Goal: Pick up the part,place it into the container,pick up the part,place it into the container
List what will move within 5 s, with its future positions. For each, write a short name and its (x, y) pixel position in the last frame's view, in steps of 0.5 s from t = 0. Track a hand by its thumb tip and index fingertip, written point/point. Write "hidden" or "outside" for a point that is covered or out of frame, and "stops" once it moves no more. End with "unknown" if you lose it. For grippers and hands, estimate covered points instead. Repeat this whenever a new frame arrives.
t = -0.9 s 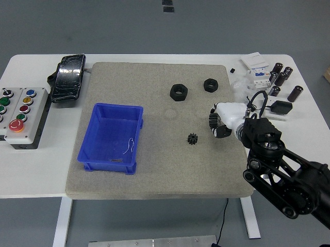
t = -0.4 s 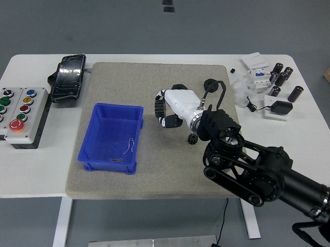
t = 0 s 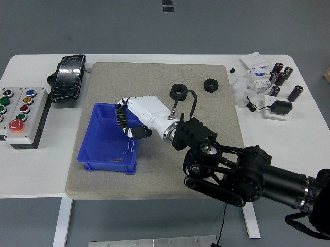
large black gear: (122, 117) (104, 144) (104, 149) (104, 149) (104, 149) (104, 149) (105, 149) (107, 149) stops
small black gear: hidden hidden (192, 138) (192, 138) (193, 138) (175, 117) (143, 127) (122, 145) (122, 154) stops
white and black robot hand: (125, 129)/(118, 107) (131, 126)/(126, 102) (185, 122)/(185, 98) (188, 146)/(187, 125) (192, 145)/(190, 131) (174, 124)/(174, 109) (144, 135)/(141, 120) (125, 148)/(121, 124) (124, 134)/(126, 100) (137, 100)/(145, 72) (212, 88)/(217, 62)

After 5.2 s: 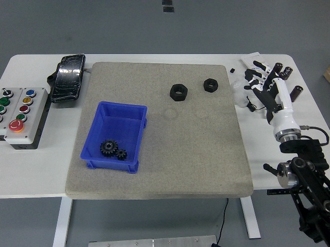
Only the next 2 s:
white and black robot hand: (254, 90)/(254, 62) (308, 79)/(310, 54) (316, 76)/(317, 51) (316, 78)/(314, 54) (316, 78)/(312, 55)

